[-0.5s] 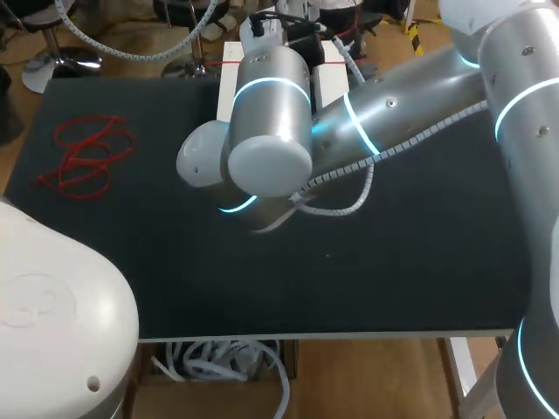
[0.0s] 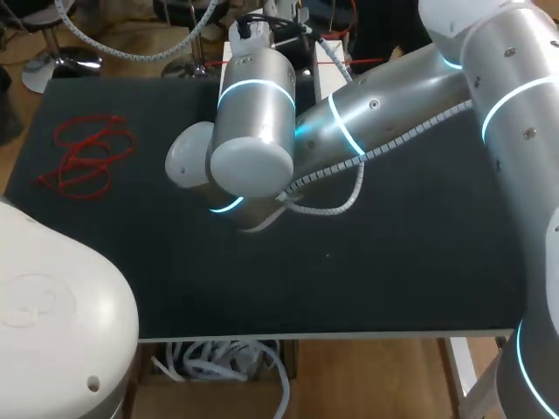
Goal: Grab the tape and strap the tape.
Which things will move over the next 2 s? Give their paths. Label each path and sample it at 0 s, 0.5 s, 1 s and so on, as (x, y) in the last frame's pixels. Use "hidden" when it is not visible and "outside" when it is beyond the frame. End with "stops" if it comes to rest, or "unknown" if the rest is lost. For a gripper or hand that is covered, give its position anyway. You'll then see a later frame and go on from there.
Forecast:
red cord: (332, 19) (331, 17) (305, 14) (214, 24) (135, 59)
robot's left gripper: outside outside outside (177, 19) (85, 43)

